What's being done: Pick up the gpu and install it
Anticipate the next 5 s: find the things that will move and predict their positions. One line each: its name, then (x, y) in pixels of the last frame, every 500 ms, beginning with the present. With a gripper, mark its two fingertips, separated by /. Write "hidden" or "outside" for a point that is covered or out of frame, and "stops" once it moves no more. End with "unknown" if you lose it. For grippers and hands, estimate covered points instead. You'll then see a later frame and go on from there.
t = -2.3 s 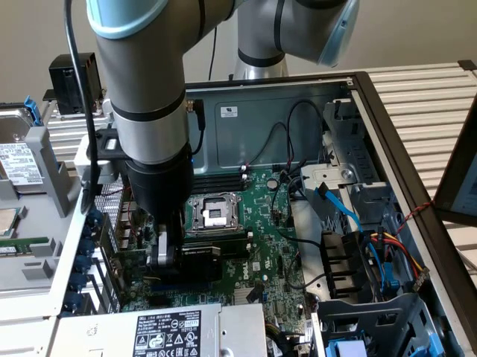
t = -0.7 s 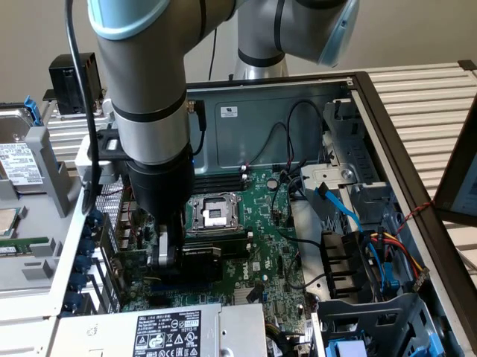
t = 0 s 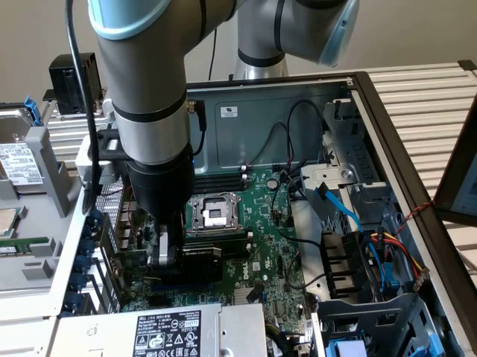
black robot gripper: (171, 273)/(172, 263) (171, 273)/(172, 263) (171, 274)/(172, 264) (171, 274)/(172, 265) (171, 275)/(172, 262) (170, 276)/(172, 248) (167, 268)/(170, 232) (164, 261)/(168, 220) (161, 259)/(165, 217) stops

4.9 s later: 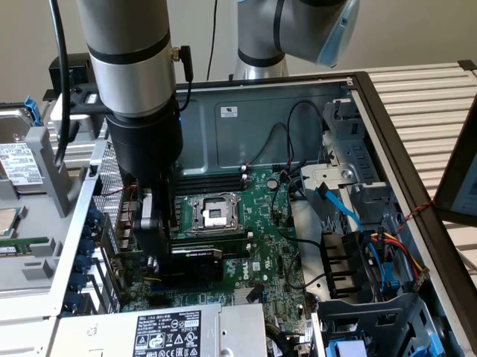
black robot gripper: (160, 258)/(164, 216) (158, 258)/(162, 216) (156, 256)/(160, 219) (154, 252)/(157, 225) (153, 246)/(155, 235) (151, 244)/(152, 240) (149, 245)/(150, 242) (149, 249)/(150, 245) stops

